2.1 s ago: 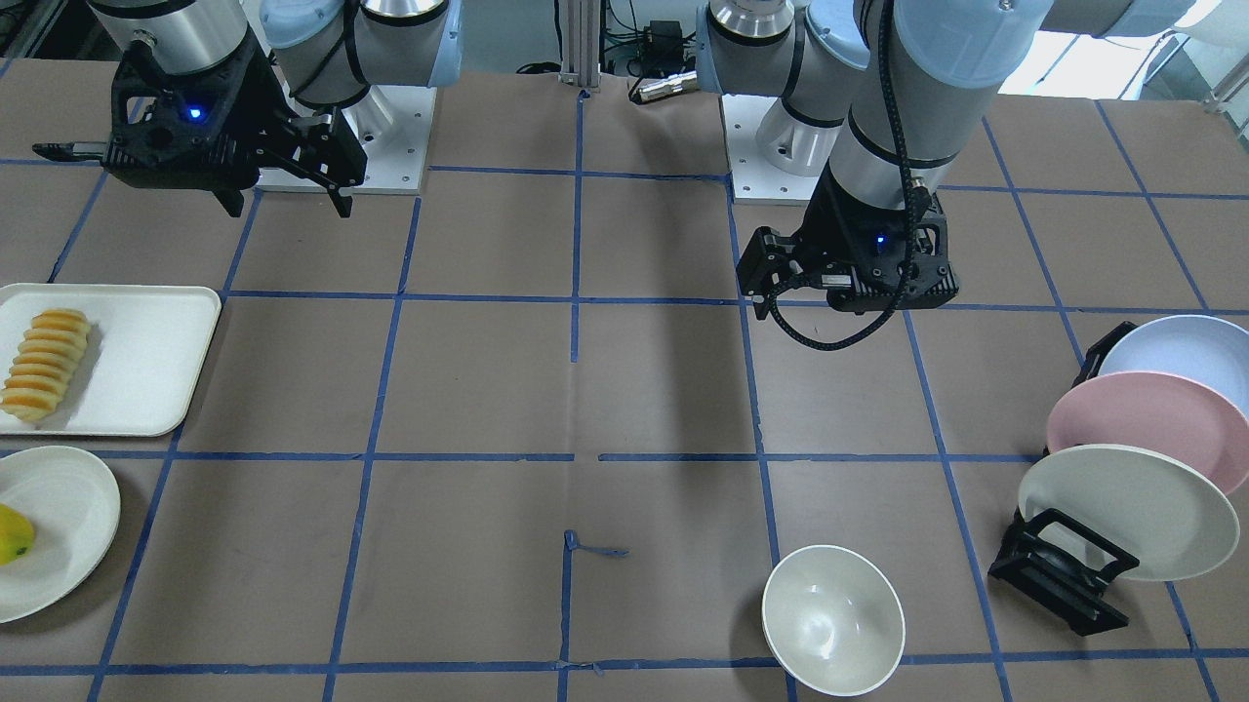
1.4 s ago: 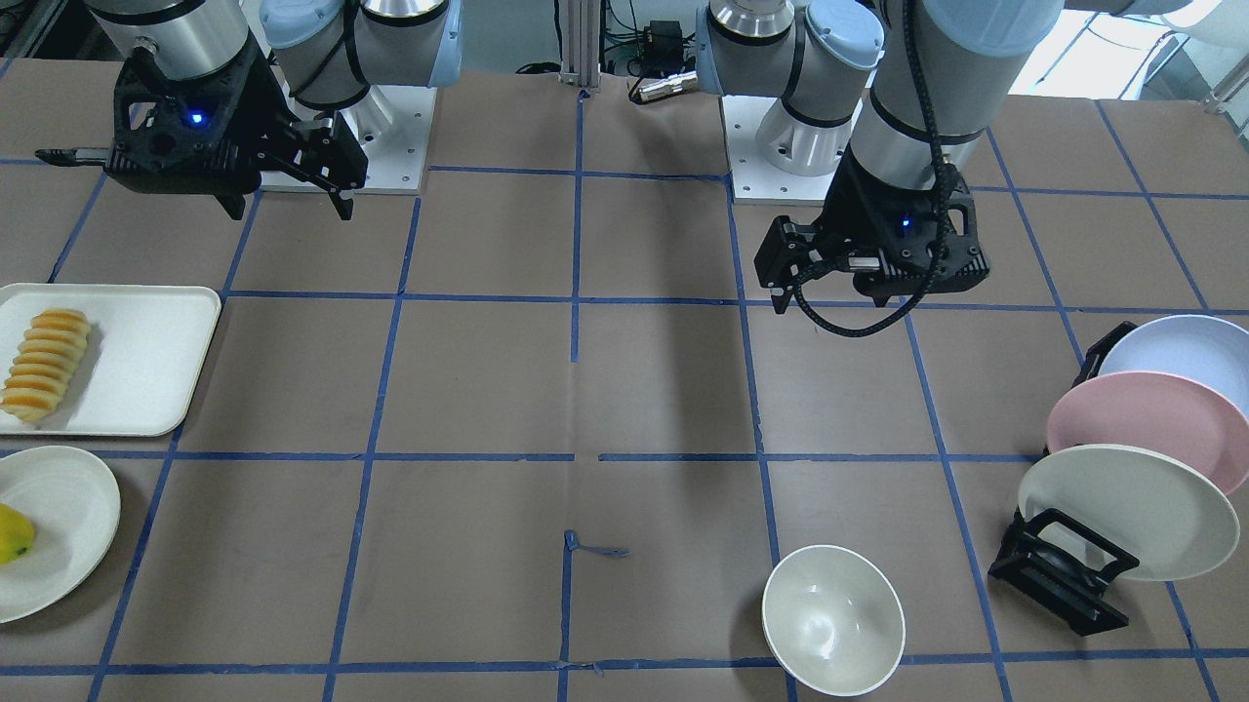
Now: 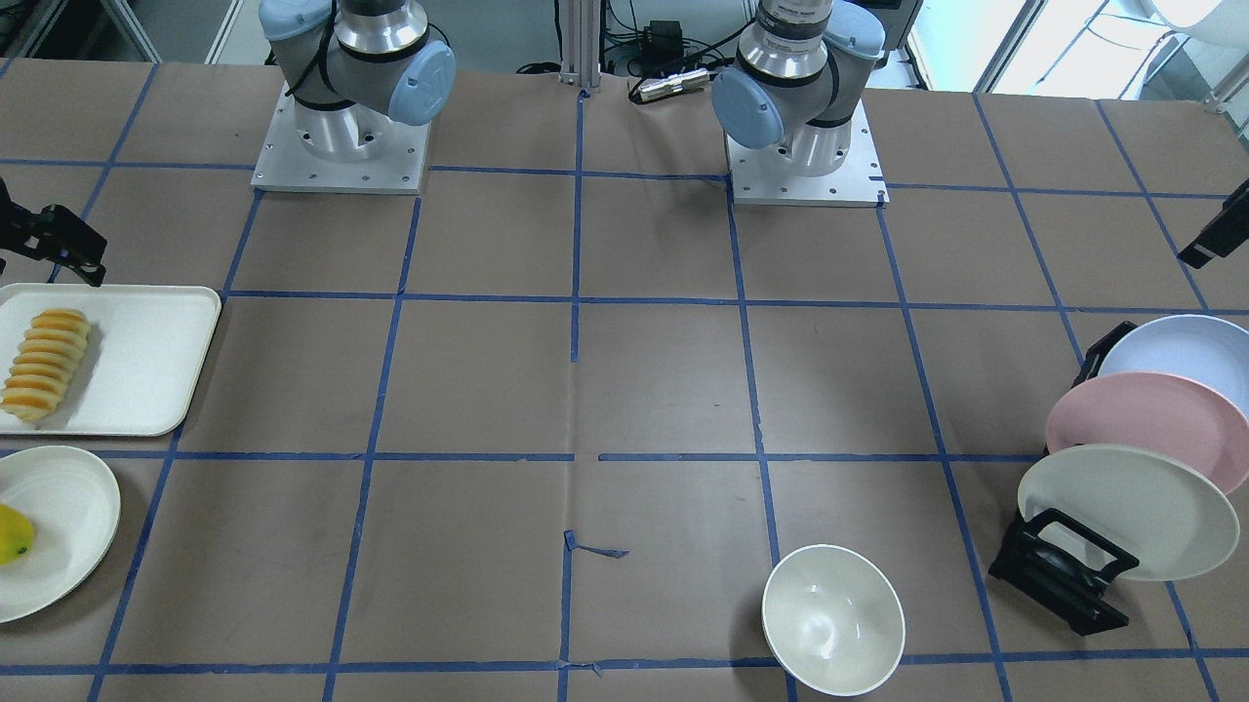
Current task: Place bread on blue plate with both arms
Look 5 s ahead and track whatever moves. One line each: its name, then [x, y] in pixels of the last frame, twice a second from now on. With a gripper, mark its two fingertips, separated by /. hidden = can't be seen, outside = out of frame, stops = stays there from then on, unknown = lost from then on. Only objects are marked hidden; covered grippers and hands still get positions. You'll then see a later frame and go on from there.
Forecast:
ridged yellow bread loaf: [45, 363] [45, 363] [45, 363] [44, 363] [42, 364] [40, 364] [41, 344] [43, 316] [62, 290] [136, 272] [170, 268]
blue plate: [1187, 374] [1187, 374] [1187, 374] [1187, 373] [1188, 371] [1188, 369] [1194, 332] [1201, 282] [1172, 246] [1028, 258] [851, 333]
robot's left gripper: [1232, 213]/[1189, 263] outside/[1220, 300] outside outside/[1247, 373] [1244, 336]/[1232, 359] [1235, 340]/[1235, 340] outside outside [1247, 184]/[1247, 184] [1105, 219]/[1105, 219] [928, 297]/[928, 297]
robot's right gripper: [97, 279]/[6, 272] [31, 336]/outside [16, 366]/outside [57, 365]/outside [77, 358]/[13, 353] [72, 362]/[16, 357] [42, 346]/[21, 344] [41, 313]/[28, 311] [64, 286]/[54, 285] [151, 270]/[141, 269] [187, 266]/[177, 265]

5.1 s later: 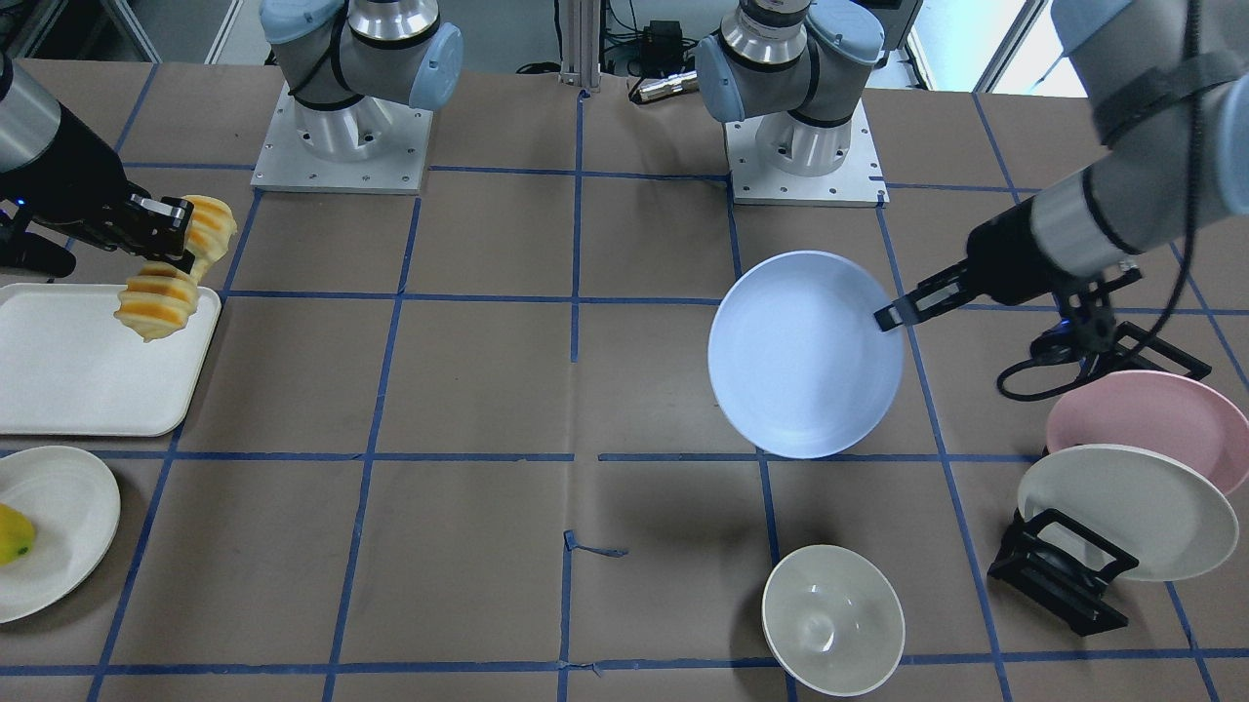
ridged yellow bread loaf: [178, 267] [208, 269] [244, 286] [281, 304] [318, 323] [400, 366] [490, 414] [574, 458] [580, 459] stops
blue plate: [804, 355] [639, 459] [605, 471] [587, 472] [569, 474] stops
robot's left gripper: [884, 320]/[884, 320] [707, 409]/[707, 409] [646, 439]/[646, 439] [639, 424]/[627, 432] [696, 419]/[645, 449] [798, 385]/[730, 416] [893, 318]/[819, 351] [933, 281]/[849, 302] [951, 246]/[862, 264] [943, 258]/[854, 272] [883, 309]/[793, 318]
robot's right gripper: [190, 266]/[180, 265] [218, 267]/[208, 267] [240, 268]/[230, 268] [250, 274]/[239, 275] [310, 306]/[300, 306] [469, 367]/[459, 367] [564, 411]/[556, 411] [580, 443]/[572, 442] [593, 448]/[562, 447] [596, 447]/[523, 446] [436, 395]/[351, 393]

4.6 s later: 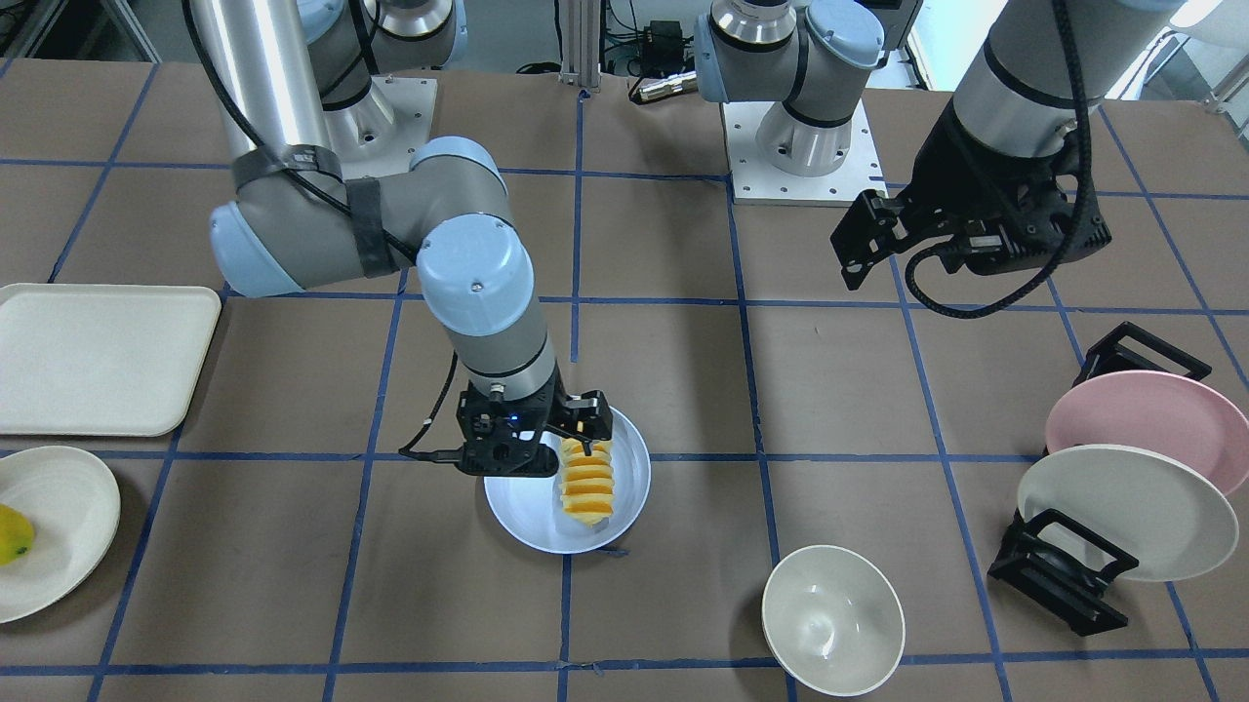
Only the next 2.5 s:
robot's left gripper: [939, 266]/[850, 281] [875, 311]/[785, 319] [870, 308]/[778, 313] stops
robot's right gripper: [581, 444]/[506, 443] [414, 378]/[327, 376] [353, 269]/[260, 263] [344, 252]/[249, 245] [340, 249]/[246, 241] [347, 219]/[254, 211]

